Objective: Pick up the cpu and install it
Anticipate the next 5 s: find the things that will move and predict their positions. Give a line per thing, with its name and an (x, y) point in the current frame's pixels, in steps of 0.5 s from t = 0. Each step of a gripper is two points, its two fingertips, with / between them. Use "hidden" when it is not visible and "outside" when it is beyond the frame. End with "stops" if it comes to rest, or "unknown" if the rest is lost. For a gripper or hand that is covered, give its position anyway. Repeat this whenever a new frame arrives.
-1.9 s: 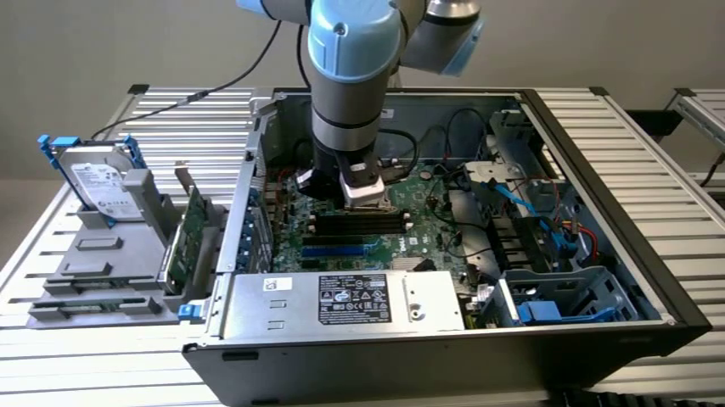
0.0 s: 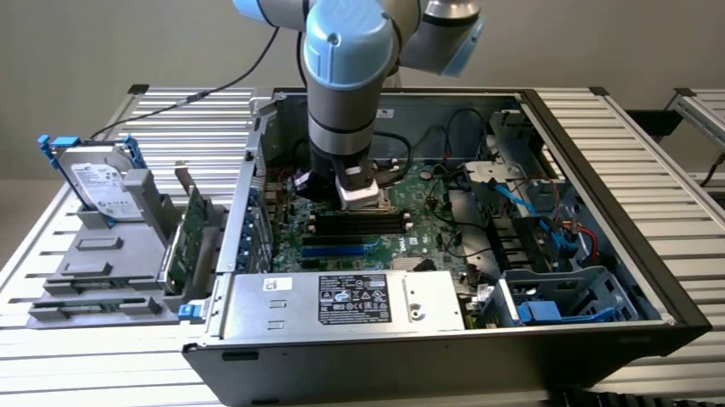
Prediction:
gripper: (335, 206)/(336, 206) (335, 207)/(336, 206) (335, 206)/(336, 206) (335, 206)/(335, 206) (335, 201)/(335, 201) (335, 194)/(335, 194) (335, 185)/(335, 185) (336, 176)/(337, 176) (340, 176)/(340, 176) (341, 181)/(341, 181) (346, 182)/(346, 182)

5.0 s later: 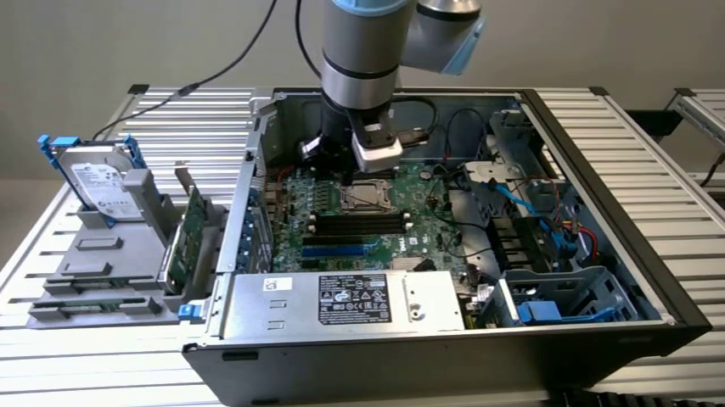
gripper: (346, 182)/(346, 182) (346, 185)/(346, 185) (346, 189)/(347, 189) (347, 193)/(348, 193) (347, 195)/(348, 195) (346, 197)/(346, 197) (345, 200)/(345, 200) (343, 202)/(343, 201) stops

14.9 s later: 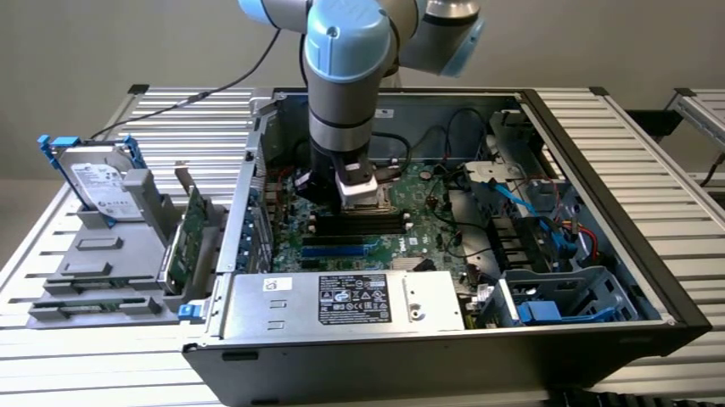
gripper: (336, 210)/(336, 210) (336, 211)/(336, 211) (336, 213)/(336, 212) (336, 204)/(336, 204) (335, 194)/(336, 194) (335, 186)/(336, 186) (336, 178)/(336, 178) (344, 173)/(344, 173) (351, 170)/(351, 170) (351, 168)/(352, 167) (351, 164)/(351, 164)

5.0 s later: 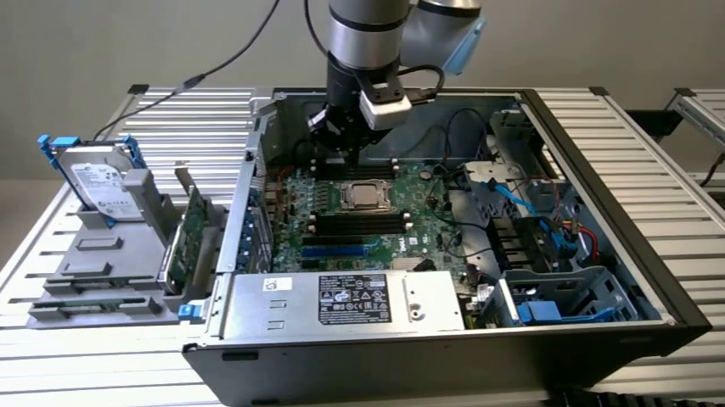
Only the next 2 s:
gripper: (351, 164)/(351, 164) (350, 156)/(350, 156) (350, 147)/(350, 147) stops

